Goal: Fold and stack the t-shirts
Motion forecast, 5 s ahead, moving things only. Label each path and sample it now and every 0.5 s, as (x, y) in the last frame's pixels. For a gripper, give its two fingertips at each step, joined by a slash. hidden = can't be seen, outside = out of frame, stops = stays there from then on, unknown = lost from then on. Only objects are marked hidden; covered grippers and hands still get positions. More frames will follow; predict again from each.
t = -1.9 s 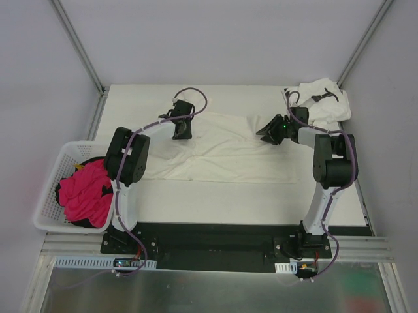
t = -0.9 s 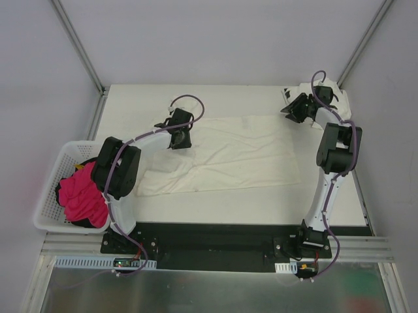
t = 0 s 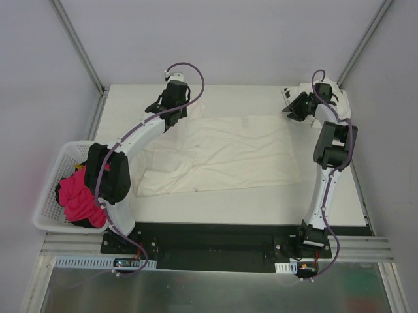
robot's left gripper: (173, 109)/(180, 109) (170, 109)/(177, 109) (169, 109)/(176, 109) (170, 112)/(177, 112) (166, 109)/(174, 109) (170, 100)/(180, 99) (171, 100)/(181, 98) (169, 97)/(179, 96) (167, 104)/(176, 102) (168, 101)/(178, 98) (173, 98)/(177, 97)
robot's right gripper: (284, 111)/(288, 116) (279, 111)/(282, 114) (281, 114)/(281, 114) (284, 117)/(284, 117) (285, 120)/(285, 120) (285, 122)/(285, 122) (285, 123)/(285, 123) (285, 124)/(285, 124) (285, 125)/(285, 125) (285, 127)/(285, 127) (287, 124)/(287, 124)

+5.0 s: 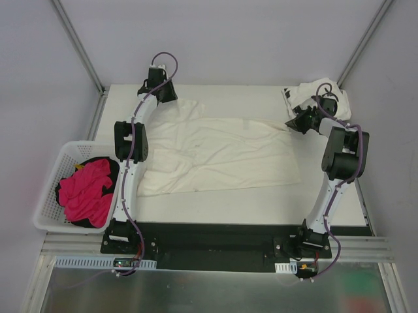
robot's left gripper: (173, 98)/(177, 97) (170, 103)/(178, 101) (174, 104)/(175, 103) (175, 101)/(175, 101) (174, 88)/(175, 88) (174, 96)/(174, 96) (173, 95)/(173, 95) (169, 92)/(170, 92) (168, 92)/(168, 92) (166, 95)/(167, 94) (165, 96)/(166, 96)
robot's right gripper: (287, 124)/(287, 124) (288, 125)/(288, 125) (291, 122)/(291, 122) (290, 121)/(290, 121) (289, 124)/(289, 124) (289, 123)/(289, 123) (293, 109)/(293, 109) (292, 112)/(292, 112) (293, 113)/(293, 113) (297, 105)/(297, 105) (296, 108)/(296, 108)

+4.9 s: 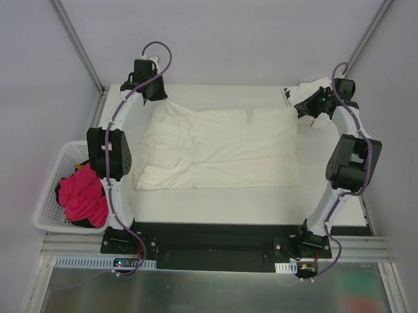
plain cream t-shirt: (216, 147) (215, 147) (215, 149) (216, 151) (217, 154) (217, 156) (217, 160) (217, 162) stops
robot's left gripper: (166, 96)/(166, 96) (163, 96)/(164, 96) (162, 104)/(163, 104) (163, 108)/(163, 108) (163, 114)/(164, 114) (164, 120)/(164, 120) (163, 127)/(164, 127) (166, 134)/(167, 134) (169, 143)/(170, 143) (168, 147)/(169, 147) (166, 154)/(166, 154)
robot's right gripper: (296, 107)/(296, 107) (295, 111)/(295, 111) (298, 110)/(298, 110) (297, 114)/(297, 114) (298, 116)/(298, 116) (298, 119)/(298, 119) (296, 125)/(296, 125) (295, 132)/(295, 132) (293, 136)/(295, 139) (295, 139)/(297, 143) (275, 132)/(276, 133)

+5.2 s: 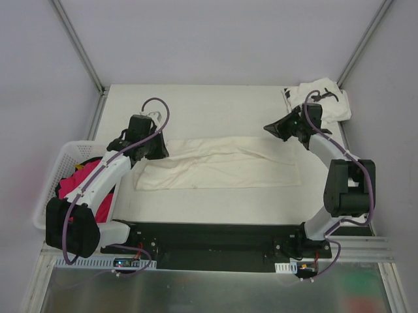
robot's left gripper: (167, 154)/(168, 154) (164, 148)/(182, 148) (171, 136)/(188, 134) (175, 132)/(192, 130) (173, 129)/(190, 127) (160, 134)/(177, 130) (143, 135)/(156, 126) (140, 138)/(152, 129) (137, 142)/(149, 133) (140, 141)/(150, 133) (147, 140)/(150, 138)
robot's right gripper: (265, 128)/(265, 128) (261, 123)/(261, 123) (245, 129)/(245, 129) (233, 145)/(233, 145) (236, 163)/(236, 163) (235, 138)/(235, 138) (248, 137)/(248, 137) (252, 135)/(252, 135) (253, 135)/(253, 135) (256, 134)/(256, 134) (261, 136)/(261, 136)

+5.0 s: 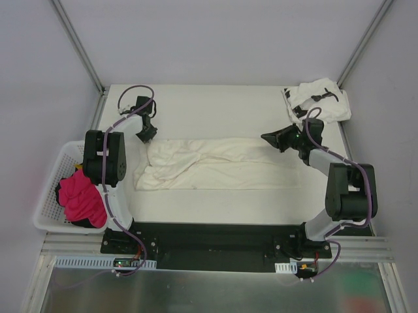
plain cream t-shirt: (217, 164) (217, 164) (215, 159) (208, 147) (200, 141) stops
robot's left gripper: (147, 141)/(150, 138) (149, 137)/(150, 136) (151, 124)/(151, 123) (154, 97)/(155, 97) (145, 96)/(147, 94) (148, 105)/(161, 93) (167, 101)/(182, 92) (164, 111)/(179, 108) (159, 116)/(175, 118) (167, 119)/(182, 124) (165, 115)/(179, 121)
robot's right gripper: (262, 135)/(262, 135) (273, 135)/(273, 135) (275, 138)/(275, 138) (275, 144)/(275, 144) (271, 153)/(271, 153) (264, 153)/(265, 153) (252, 153)/(252, 153) (254, 151)/(254, 151) stops

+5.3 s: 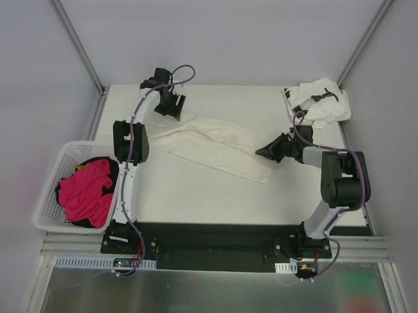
robot's left gripper: (167, 115)/(179, 119) (171, 118)/(177, 119) (171, 120)/(177, 122) (169, 113)/(176, 114) (169, 115)/(178, 117) (168, 116)/(179, 119) (166, 117)/(177, 120) (171, 118)/(172, 119) (172, 121)/(173, 121) (174, 118)/(174, 118) (175, 134)/(176, 134)

